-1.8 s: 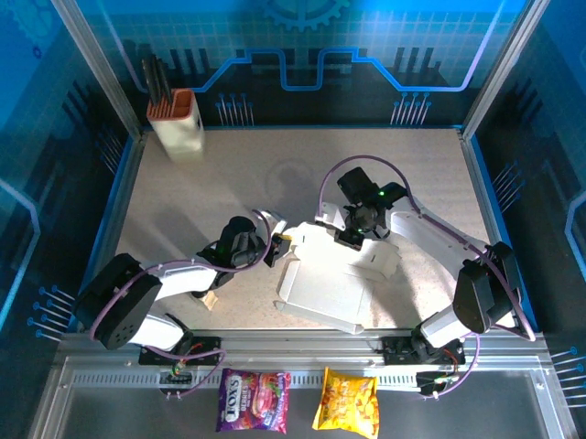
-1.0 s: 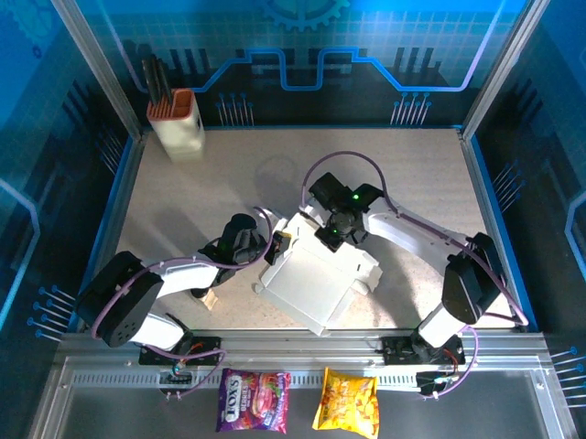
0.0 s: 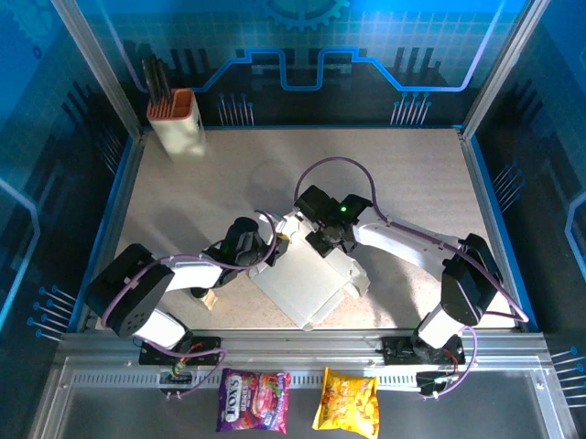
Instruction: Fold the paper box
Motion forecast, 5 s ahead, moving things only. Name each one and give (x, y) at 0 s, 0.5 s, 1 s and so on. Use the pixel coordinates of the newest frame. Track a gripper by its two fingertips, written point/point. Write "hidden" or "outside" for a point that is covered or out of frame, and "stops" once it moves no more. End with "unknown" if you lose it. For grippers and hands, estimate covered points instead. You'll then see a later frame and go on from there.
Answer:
robot's left gripper: (285, 236)/(288, 239) (274, 219)/(284, 226) (266, 196)/(278, 197) (284, 204)/(292, 203) (293, 211)/(299, 209) (293, 215)/(299, 213) (293, 218)/(299, 216) (294, 218)/(299, 217) (294, 218)/(300, 217) (293, 218)/(300, 217) (289, 215)/(299, 213)

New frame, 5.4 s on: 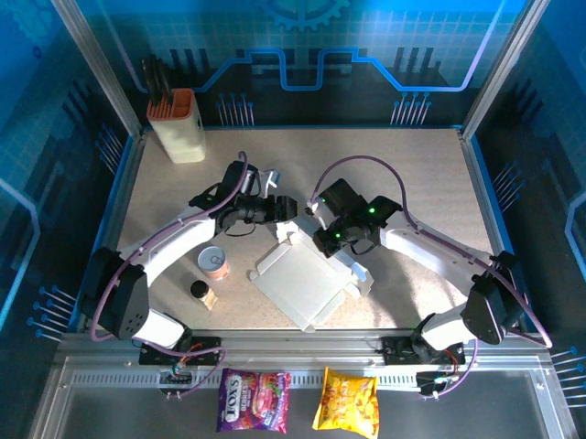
white paper box: (310, 273) (310, 273) (320, 282) (320, 282) (319, 282) (313, 282) (308, 283) (306, 282) stops
robot's left gripper: (285, 214)/(298, 212) (285, 217)/(300, 215) (294, 225)/(303, 225) (294, 228)/(302, 227) (294, 228)/(302, 228) (285, 232)/(298, 233) (283, 238)/(296, 246) (293, 231)/(300, 238) (294, 226)/(303, 235) (297, 225)/(298, 227) (300, 226)/(300, 227)
robot's right gripper: (319, 243)/(320, 242) (318, 243)/(319, 243) (318, 244)/(319, 243) (320, 241)/(327, 236) (328, 247)/(338, 239) (321, 252)/(328, 247) (321, 250)/(327, 246) (321, 251)/(327, 247) (323, 250)/(328, 247) (324, 250)/(329, 247) (321, 240)/(330, 235)

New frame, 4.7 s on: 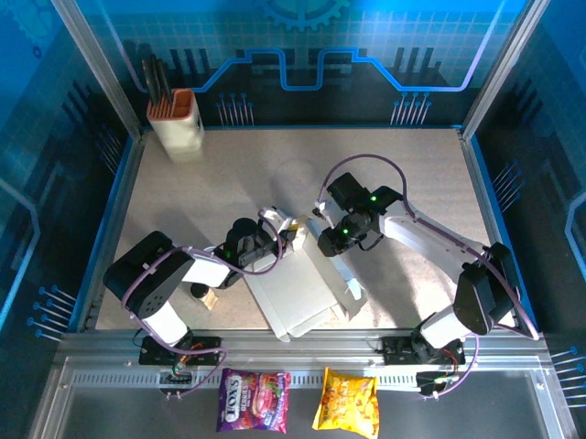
white paper box: (303, 279) (306, 278) (308, 276) (314, 270) (325, 258) (330, 252) (316, 270) (312, 278) (312, 279) (317, 268) (323, 253)
robot's left gripper: (297, 225)/(298, 226) (300, 227)/(301, 227) (302, 227)/(302, 227) (308, 215)/(308, 215) (316, 207)/(316, 207) (318, 196)/(318, 196) (317, 205)/(322, 213) (317, 215)/(318, 216) (317, 216)/(320, 221) (308, 212)/(316, 221) (304, 206)/(315, 214)
robot's right gripper: (324, 250)/(331, 246) (323, 236)/(332, 231) (330, 229)/(340, 223) (344, 214)/(355, 210) (348, 205)/(358, 205) (340, 204)/(347, 205) (337, 218)/(342, 218) (334, 223)/(340, 223) (348, 228)/(360, 227) (354, 249)/(358, 249) (362, 223)/(362, 222)

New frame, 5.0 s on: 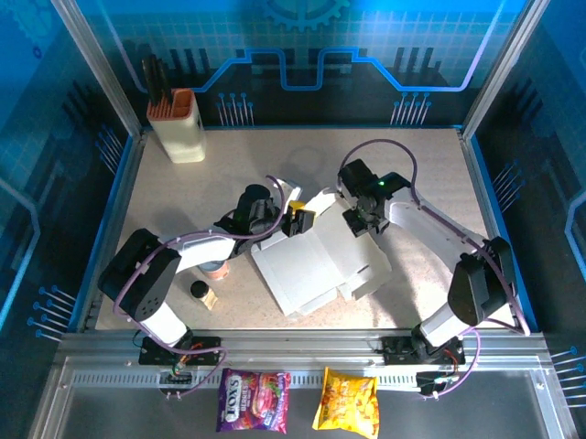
white paper box: (323, 253) (335, 258) (339, 261) (339, 265) (337, 275) (332, 286) (327, 288) (325, 291) (322, 292) (327, 289) (322, 272)
robot's left gripper: (304, 206)/(315, 214) (307, 199)/(320, 210) (315, 200)/(325, 211) (321, 203)/(323, 206) (320, 217)/(321, 217) (326, 230)/(327, 231) (327, 231)/(328, 233) (325, 236)/(328, 241) (326, 238)/(327, 239) (332, 236)/(333, 237) (339, 220)/(339, 221)
robot's right gripper: (362, 223)/(362, 223) (365, 218)/(365, 218) (359, 221)/(359, 221) (357, 222)/(358, 222) (355, 231)/(357, 228) (348, 227)/(358, 220) (344, 243)/(352, 241) (340, 243)/(346, 242) (336, 246)/(341, 244) (346, 228)/(356, 226) (342, 231)/(351, 230)

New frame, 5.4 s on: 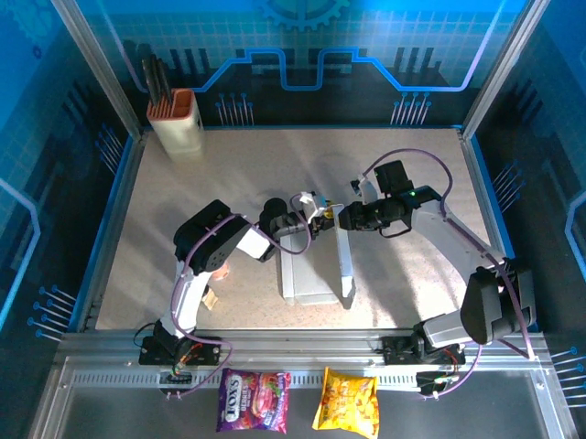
robot's left gripper: (340, 208)/(342, 212) (335, 211)/(339, 220) (327, 211)/(333, 223) (308, 200)/(315, 212) (310, 182)/(315, 193) (324, 195)/(326, 207) (329, 206)/(330, 218) (335, 212)/(335, 217) (336, 214)/(336, 214) (337, 216)/(337, 216) (333, 221)/(334, 222)

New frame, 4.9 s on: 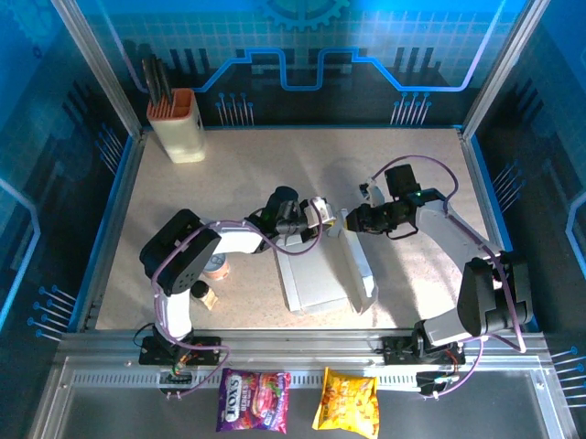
white paper box: (326, 265) (326, 266) (327, 268) (325, 276) (324, 278) (327, 276) stops
robot's left gripper: (334, 220)/(334, 220) (332, 221)/(335, 229) (334, 226)/(335, 227) (323, 232)/(325, 235) (324, 233)/(328, 238) (326, 232)/(326, 232) (320, 225)/(326, 231) (309, 222)/(320, 232) (292, 221)/(306, 231) (286, 225)/(301, 235) (286, 225)/(300, 234)
robot's right gripper: (346, 226)/(352, 227) (345, 228)/(351, 228) (346, 230)/(351, 231) (337, 236)/(342, 236) (336, 236)/(341, 236) (336, 234)/(341, 234) (337, 230)/(345, 230) (332, 223)/(346, 221) (319, 220)/(338, 216) (320, 229)/(335, 224) (323, 229)/(332, 225)

